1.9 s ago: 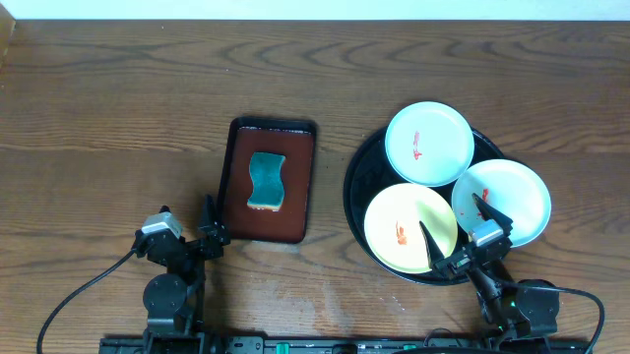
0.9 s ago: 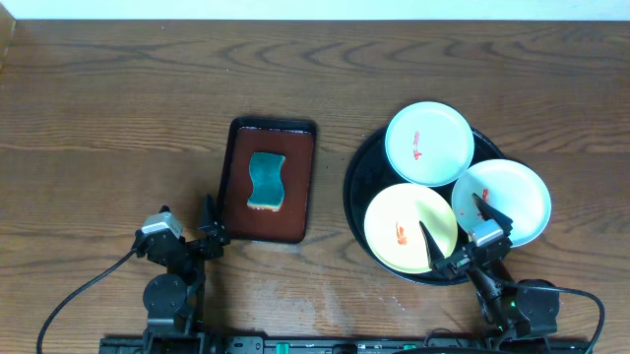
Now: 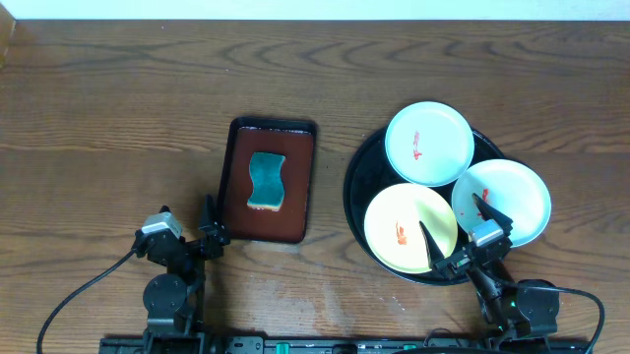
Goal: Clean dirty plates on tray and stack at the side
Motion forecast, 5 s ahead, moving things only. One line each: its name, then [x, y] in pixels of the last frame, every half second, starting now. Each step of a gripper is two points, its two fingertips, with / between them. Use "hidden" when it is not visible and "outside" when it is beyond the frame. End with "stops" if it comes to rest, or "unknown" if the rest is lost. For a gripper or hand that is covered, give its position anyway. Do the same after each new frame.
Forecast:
green and yellow sponge: [266, 181] [266, 181] [266, 181] [266, 181] [266, 181] [266, 182] [266, 182] [264, 185] [263, 183] [291, 179] [352, 183]
yellow plate: [411, 228] [411, 228] [411, 228] [411, 228] [411, 228] [411, 228] [411, 228] [411, 228] [411, 228] [403, 216] [396, 205]
pale mint plate: [429, 144] [429, 144] [429, 144] [429, 144] [429, 144] [429, 144] [429, 144] [429, 144] [429, 144] [437, 139] [449, 137]
robot's left gripper: [169, 206]/[208, 197] [190, 200]/[230, 199] [195, 178]/[237, 174] [221, 182]/[258, 173] [258, 194]/[280, 192] [256, 197]/[278, 196] [253, 168]/[277, 167] [265, 181]/[267, 181] [261, 177]/[263, 177] [285, 175]/[287, 175] [362, 174]/[364, 174]
robot's right gripper: [422, 221]/[471, 196] [423, 219]/[474, 191] [438, 176]/[492, 151] [411, 170]/[452, 155] [412, 170]/[448, 157] [412, 170]/[447, 157] [420, 176]/[451, 171] [443, 206]/[482, 214] [440, 230]/[466, 236] [443, 220]/[445, 220] [436, 211]/[436, 211]

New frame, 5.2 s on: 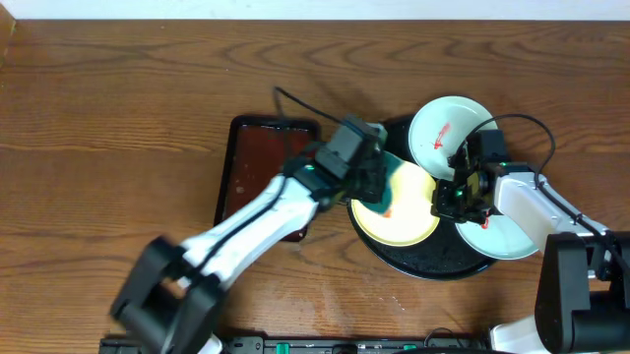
green and yellow sponge: [381, 184] [388, 189] [395, 194] [397, 197] [377, 194] [379, 187] [388, 199] [380, 193] [335, 167] [293, 161] [284, 170]
yellow plate: [396, 203] [395, 201] [394, 200] [393, 199] [392, 199] [390, 196] [390, 196] [390, 196] [390, 196] [393, 193] [400, 185]
pale mint plate: [500, 215] [498, 218] [497, 220] stops
robot's left gripper: [383, 183]/[386, 183] [378, 202]/[380, 202] [370, 187]/[373, 187] [412, 202]/[414, 203] [378, 199]/[380, 199] [383, 183]/[385, 183] [413, 208]/[415, 209] [360, 187]/[363, 187] [344, 163]/[346, 163] [274, 156]/[276, 156] [261, 164]/[276, 163]

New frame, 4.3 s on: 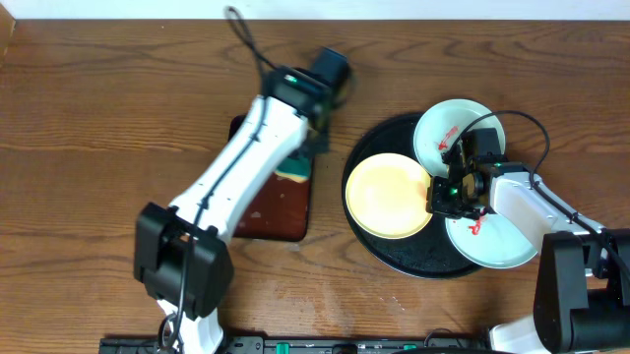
green and yellow sponge: [296, 157] [288, 166] [279, 175] [271, 184] stops
yellow plate: [390, 196] [397, 188] [405, 180] [412, 172] [401, 171] [400, 172] [402, 171] [403, 171] [402, 170] [407, 165] [415, 164]
robot's left gripper: [296, 147]/[299, 147] [267, 174]/[272, 174] [252, 155]/[273, 154] [226, 154]/[261, 152] [215, 156]/[264, 153] stops
robot's right gripper: [430, 206]/[431, 206] [430, 203]/[430, 203] [448, 184]/[448, 184] [463, 170]/[463, 170] [444, 170]/[444, 170] [442, 169]/[442, 169] [443, 167]/[443, 167] [443, 167]/[443, 167] [443, 167]/[443, 167] [450, 160]/[450, 160] [455, 164]/[455, 164]

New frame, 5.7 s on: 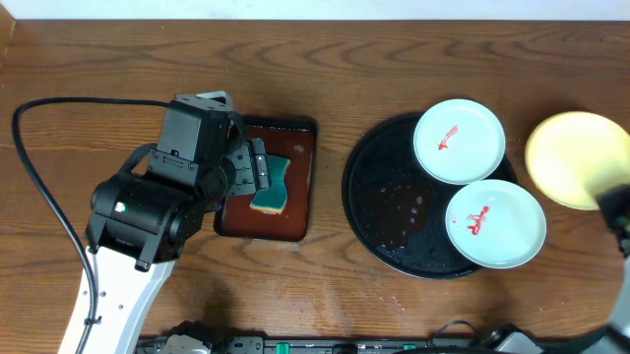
yellow plate: [579, 160] [579, 170] [579, 181] [580, 189] stops
pale mint plate: [495, 223] [495, 223] [495, 223] [495, 223] [493, 219] [448, 182] [411, 210] stops
robot's left gripper: [215, 156]/[264, 153] [215, 156]/[264, 153] [215, 156]/[264, 153] [215, 156]/[264, 153] [215, 156]/[264, 153] [215, 156]/[264, 153] [215, 156]/[264, 153] [216, 152]/[264, 148] [257, 191]/[285, 190] [270, 201]/[273, 201] [250, 180]/[273, 178]
robot's right gripper: [616, 200]/[616, 200] [613, 215]/[616, 225] [546, 180]/[565, 198] [538, 220]/[559, 235] [536, 245]/[536, 245] [491, 193]/[491, 193] [450, 218]/[456, 220] [455, 186]/[471, 188] [457, 186]/[474, 187] [457, 189]/[473, 190] [462, 190]/[479, 192]

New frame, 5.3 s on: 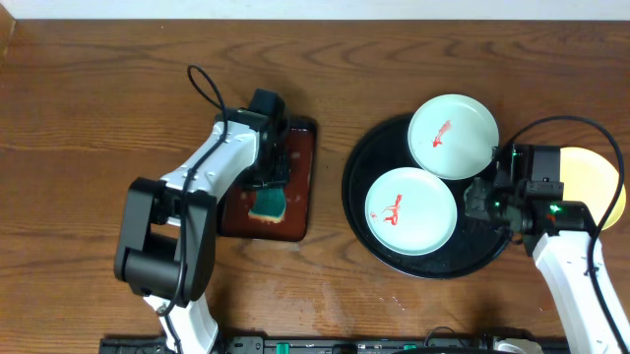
green and yellow sponge: [270, 195] [274, 192] [309, 179] [375, 196] [396, 207] [393, 202] [390, 199] [387, 198] [385, 196] [381, 195] [378, 194]
pale mint plate: [411, 210] [411, 210] [410, 210] [407, 209] [406, 209] [402, 208] [401, 206] [400, 205] stops
robot's left gripper: [263, 186]/[279, 185] [269, 191]/[271, 191] [315, 161]/[317, 161] [390, 188]/[392, 189] [383, 196]/[385, 196] [389, 188]/[391, 189] [422, 211]/[424, 211] [371, 192]/[373, 192] [378, 184]/[380, 185] [416, 199]/[418, 200] [396, 207]/[398, 208]
robot's right gripper: [469, 194]/[486, 198] [469, 204]/[484, 209] [444, 209]/[449, 210] [447, 208]/[447, 208] [446, 208]/[446, 208] stops

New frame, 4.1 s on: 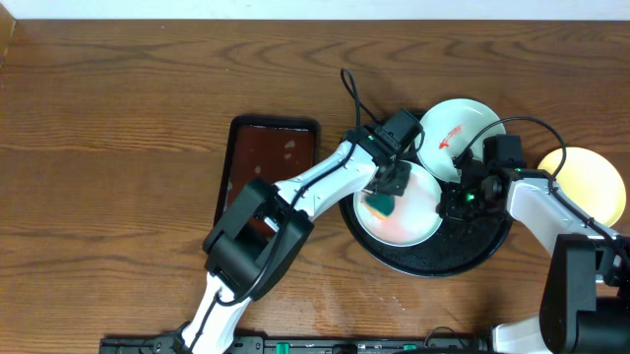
green and yellow sponge: [384, 196] [381, 195] [378, 194] [375, 193] [374, 197] [373, 201] [400, 197] [393, 215] [382, 206] [380, 201] [394, 206]
robot's left gripper: [392, 185]/[394, 186] [415, 203]/[417, 204] [393, 205]/[395, 206] [365, 176]/[367, 178] [361, 186]/[363, 187] [369, 192]/[371, 192] [415, 192]/[417, 193] [395, 205]/[397, 206] [370, 191]/[371, 193] [369, 188]/[370, 190] [420, 191]/[429, 195]

